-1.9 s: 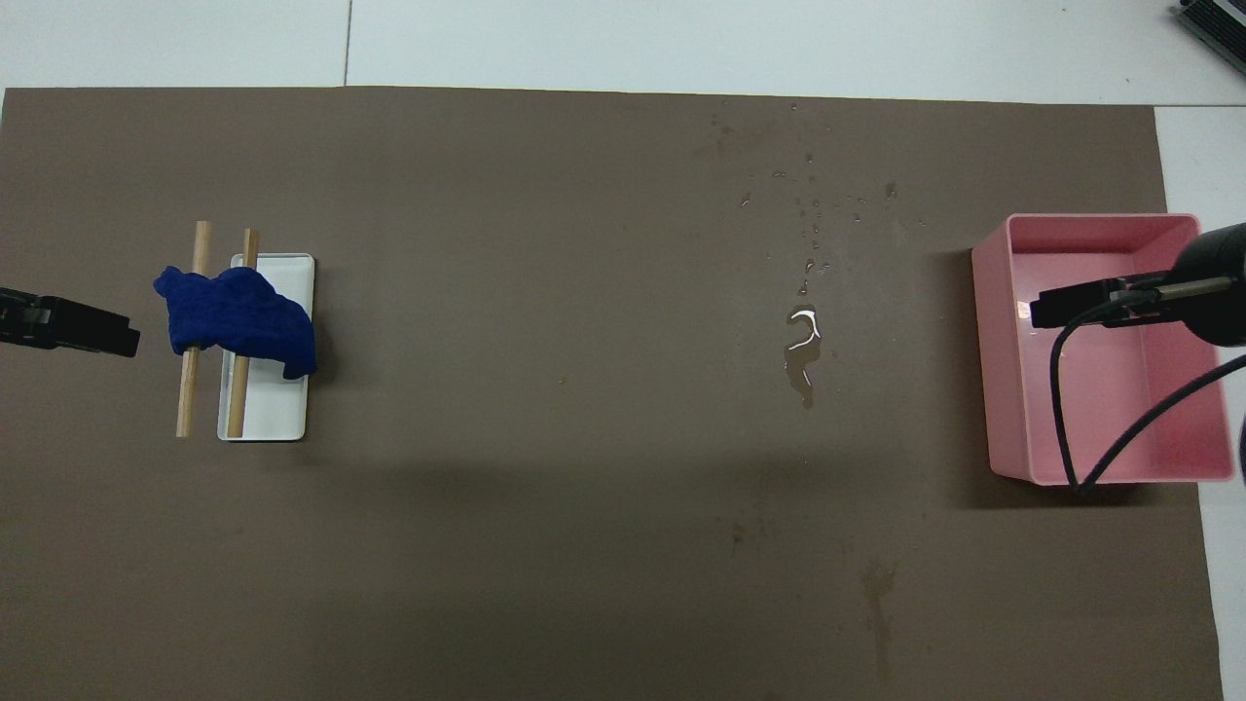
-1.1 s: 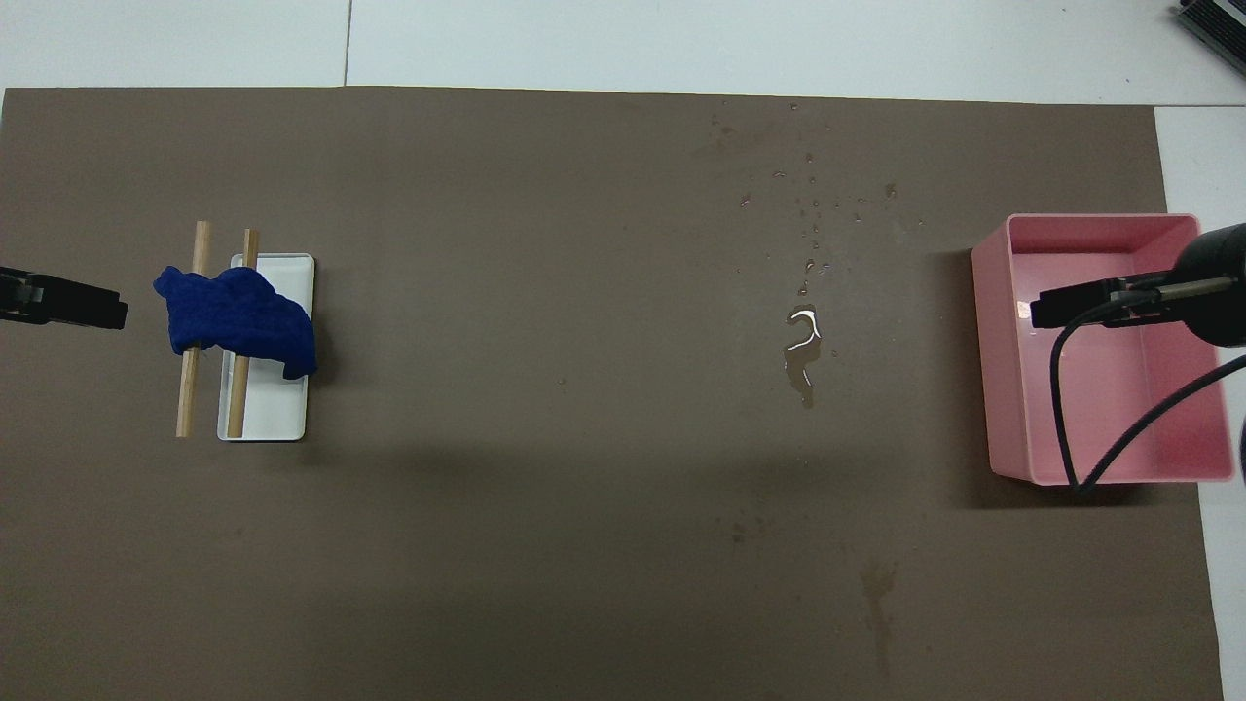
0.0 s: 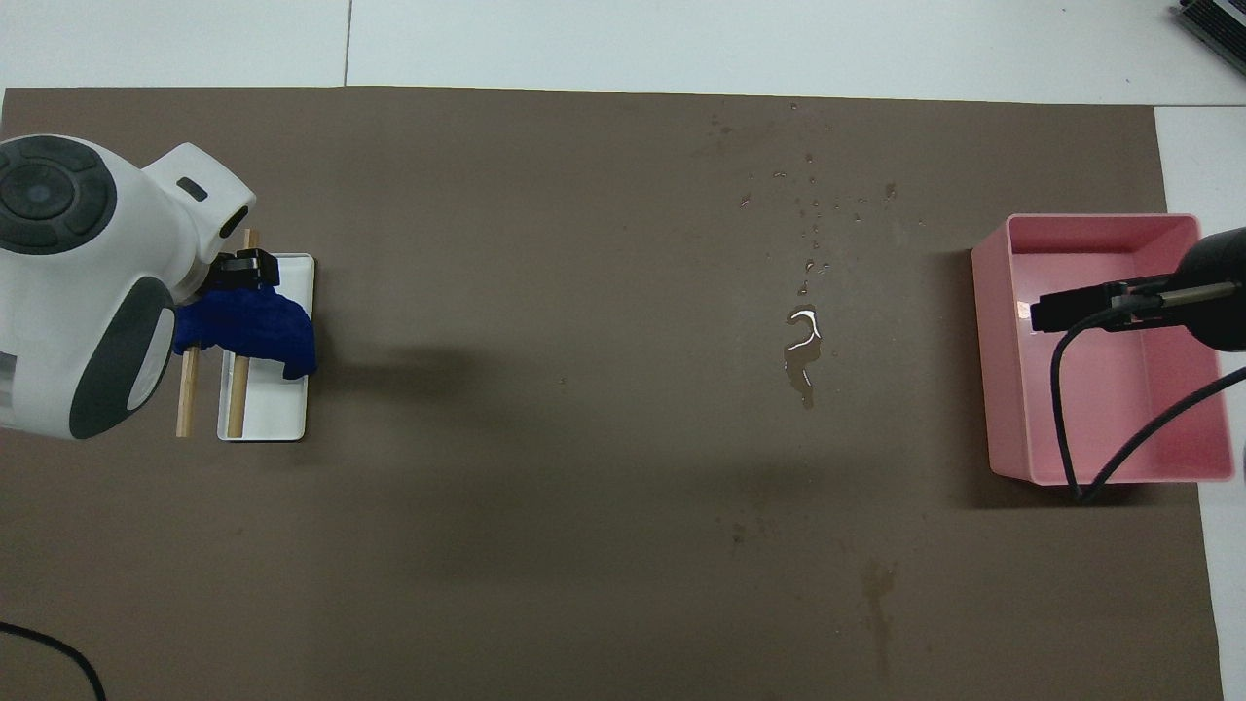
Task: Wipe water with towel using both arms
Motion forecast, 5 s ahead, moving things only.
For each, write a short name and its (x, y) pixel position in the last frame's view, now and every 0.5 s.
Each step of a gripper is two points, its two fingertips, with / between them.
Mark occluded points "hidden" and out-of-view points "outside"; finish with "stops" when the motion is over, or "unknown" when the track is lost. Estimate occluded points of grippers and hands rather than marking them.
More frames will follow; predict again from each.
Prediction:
blue towel: (237, 317) (237, 317) (242, 320) (245, 321) (330, 305) (445, 282) (554, 247) (608, 265) (634, 301) (659, 306) (671, 303)
robot's left gripper: (248, 277)/(151, 282) (254, 302)/(164, 316) (252, 310)/(164, 320) (215, 311)/(187, 314) (265, 284)/(247, 295) (400, 255)/(396, 277) (523, 216)/(526, 241) (575, 235)/(579, 261) (636, 322)/(638, 347) (627, 263)/(634, 289) (664, 287)/(671, 313)
robot's right gripper: (1142, 308)/(1039, 317) (1120, 305)/(1018, 321) (1079, 303)/(980, 325) (1066, 305)/(968, 329) (958, 335)/(872, 316) (811, 364)/(759, 287) (679, 373)/(666, 269) (666, 382)/(658, 280) (671, 351)/(672, 249) (666, 340)/(667, 250) (663, 307)/(662, 276)

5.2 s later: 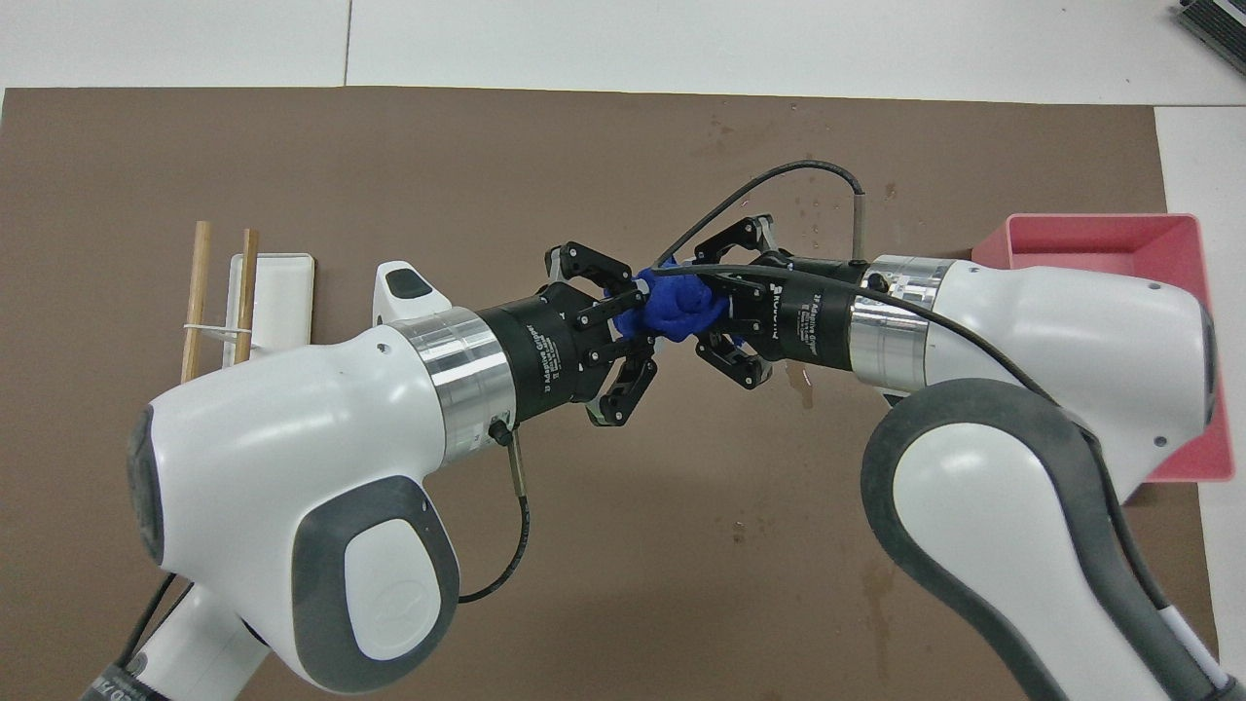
blue towel: (674, 306) (668, 323) (747, 391) (796, 396) (792, 405) (801, 358) (806, 315) (806, 286) (806, 284) (806, 283) (809, 266)
robot's left gripper: (664, 289)/(671, 314) (654, 270)/(672, 340) (533, 215)/(521, 317) (374, 281)/(297, 327) (211, 323)/(118, 327) (156, 347)/(49, 333) (167, 346)/(62, 331) (177, 347)/(74, 334) (153, 349)/(48, 347) stops
robot's right gripper: (663, 306)/(662, 278) (664, 323)/(659, 301) (746, 392)/(729, 387) (822, 411)/(805, 414) (801, 411)/(786, 414) (812, 367)/(798, 370) (819, 318)/(805, 323) (819, 292)/(805, 297) (819, 290)/(806, 295) (819, 289)/(806, 295) (822, 274)/(808, 279)

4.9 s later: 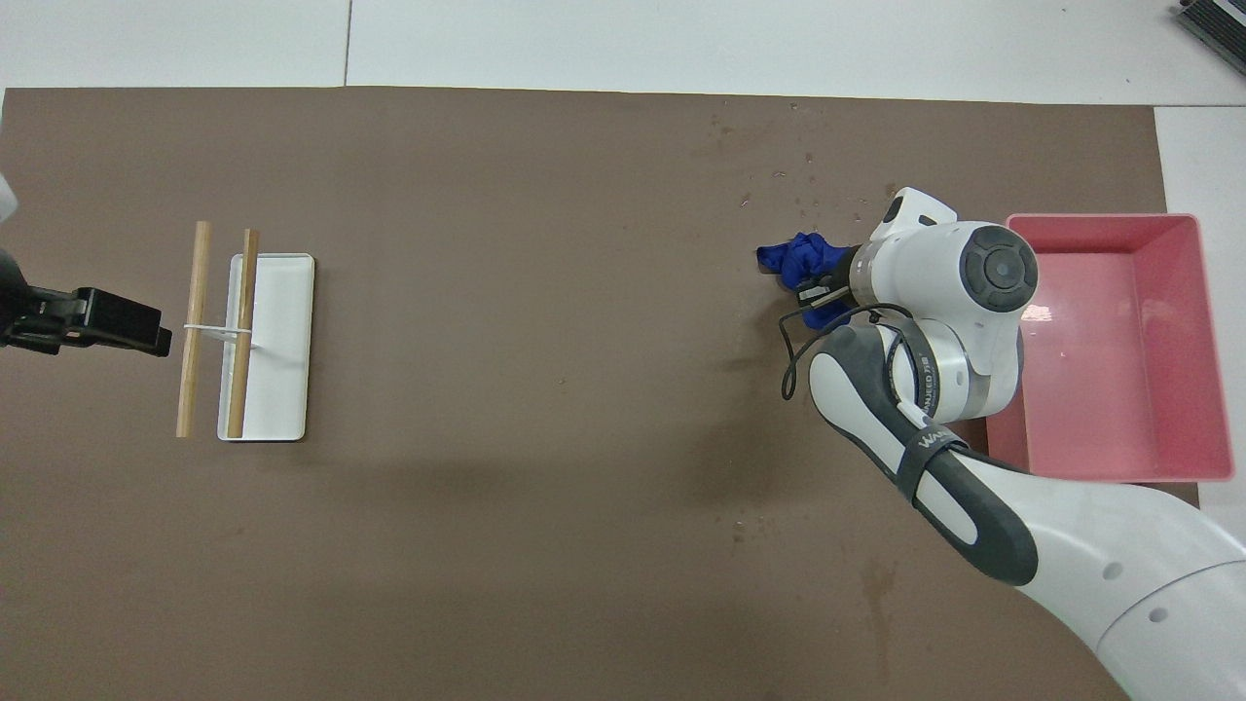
blue towel: (810, 271) (806, 244) (806, 220) (809, 199) (837, 185) (964, 206) (1100, 265) (1100, 349) (1065, 376) stops
robot's right gripper: (822, 277)/(809, 283) (821, 252)/(807, 257) (822, 227)/(808, 233) (827, 204)/(813, 210) (875, 190)/(860, 196) (996, 203)/(979, 212) (1139, 259)/(1122, 270) (1155, 325)/(1128, 346) (1174, 275)/(1107, 326) (1114, 302)/(1025, 341) (1099, 403)/(996, 429)

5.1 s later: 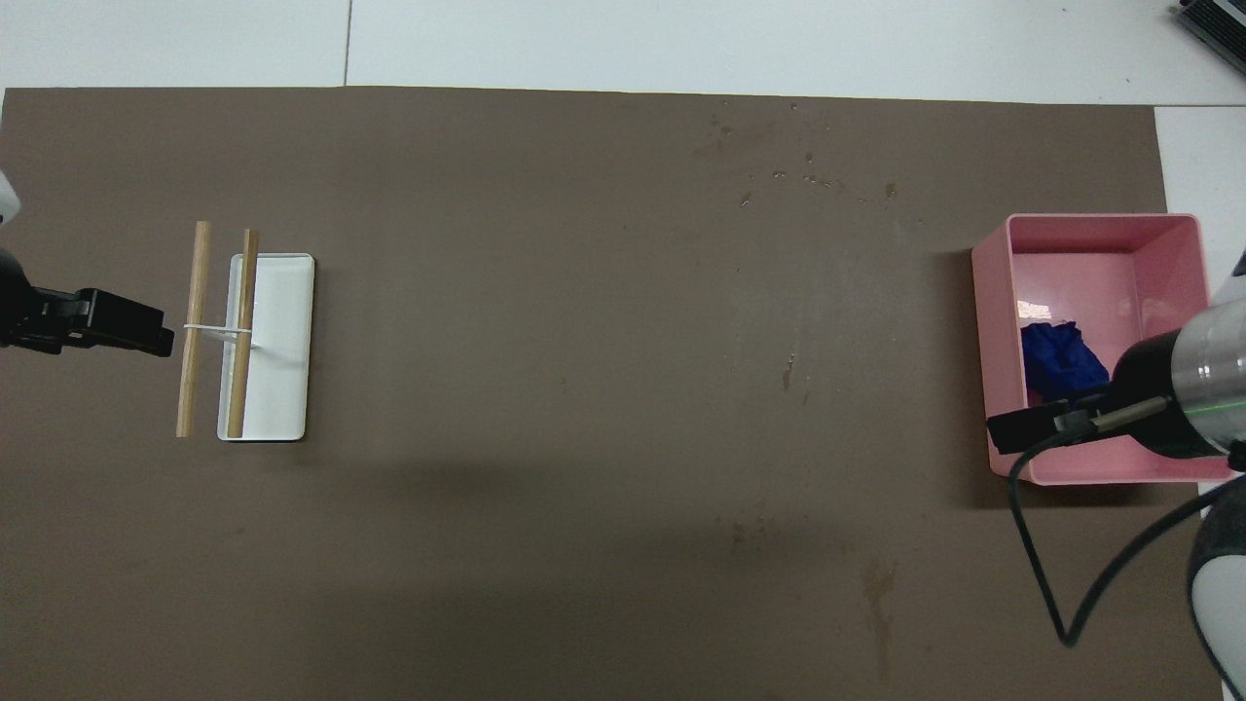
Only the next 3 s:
robot's right gripper: (1102, 408)/(998, 433) (1092, 349)/(994, 368) (1073, 330)/(977, 351) (1099, 316)/(999, 336) (1096, 307)/(996, 327) (1105, 322)/(1007, 337) (1183, 321)/(1082, 337)

